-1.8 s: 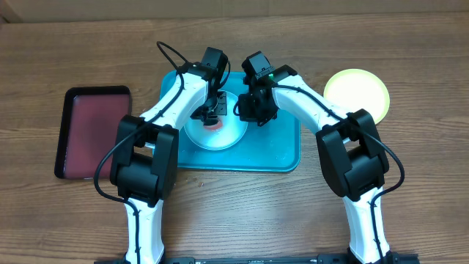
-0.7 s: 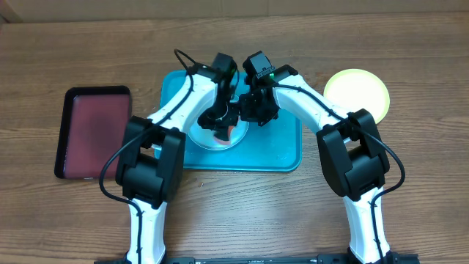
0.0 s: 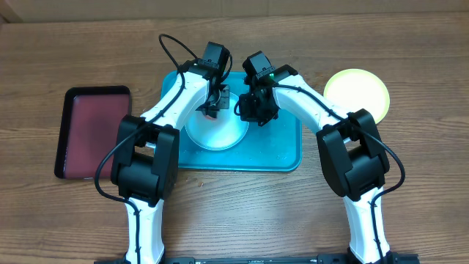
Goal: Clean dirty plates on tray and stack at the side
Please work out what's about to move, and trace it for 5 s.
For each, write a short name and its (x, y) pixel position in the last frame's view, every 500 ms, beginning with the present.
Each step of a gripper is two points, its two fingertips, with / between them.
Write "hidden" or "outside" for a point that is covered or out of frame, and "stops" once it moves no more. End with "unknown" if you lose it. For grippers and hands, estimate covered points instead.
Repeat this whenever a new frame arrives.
green and red sponge: (211, 111) (202, 114) (199, 115) (204, 115) (209, 115) (192, 114) (142, 113) (92, 111) (102, 127) stops
robot's left gripper: (216, 105)/(216, 105) (210, 126)/(211, 126) (207, 104)/(208, 104) (216, 124)/(217, 124) (188, 114)/(188, 114) (222, 117)/(222, 117) (168, 111)/(168, 111) (90, 106)/(90, 105) (98, 124)/(99, 122) (93, 126)/(102, 120) (67, 89)/(78, 80)

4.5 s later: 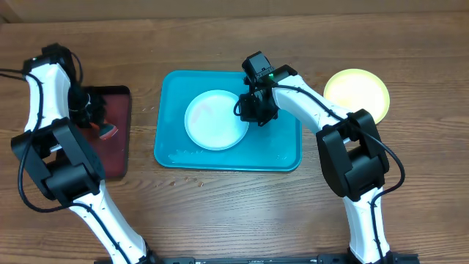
light blue plate: (217, 120) (217, 119) (229, 100) (241, 85) (246, 79) (279, 77) (335, 79) (350, 92) (356, 98) stops
robot's left gripper: (93, 126)/(102, 120) (67, 89)/(78, 80) (62, 99)/(96, 74) stops
robot's right gripper: (248, 119)/(248, 119) (248, 117)/(248, 117) (257, 91)/(258, 91) (261, 74)/(261, 74) (261, 63)/(261, 63) (290, 72)/(290, 72) (376, 89)/(376, 89) (388, 105)/(392, 108) (370, 97)/(397, 117) (343, 112)/(379, 124) (326, 134)/(364, 142)

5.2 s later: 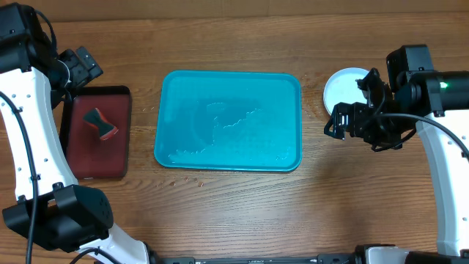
robot's right gripper: (327, 133)/(364, 142) (325, 126)/(362, 134) (332, 129)/(370, 129) (332, 156)/(369, 152) (333, 165)/(370, 157) (339, 152)/(377, 145) (341, 149)/(379, 146) (347, 148)/(387, 147) stops

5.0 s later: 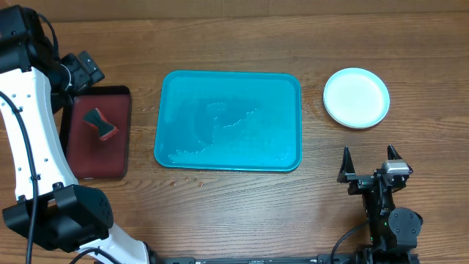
robot's left gripper: (64, 104)/(98, 79) (63, 115)/(100, 89) (119, 132)/(156, 130) (138, 155)/(171, 155) (135, 162)/(166, 154) (125, 160)/(156, 151) (122, 160)/(153, 150) (119, 159)/(155, 152) stops

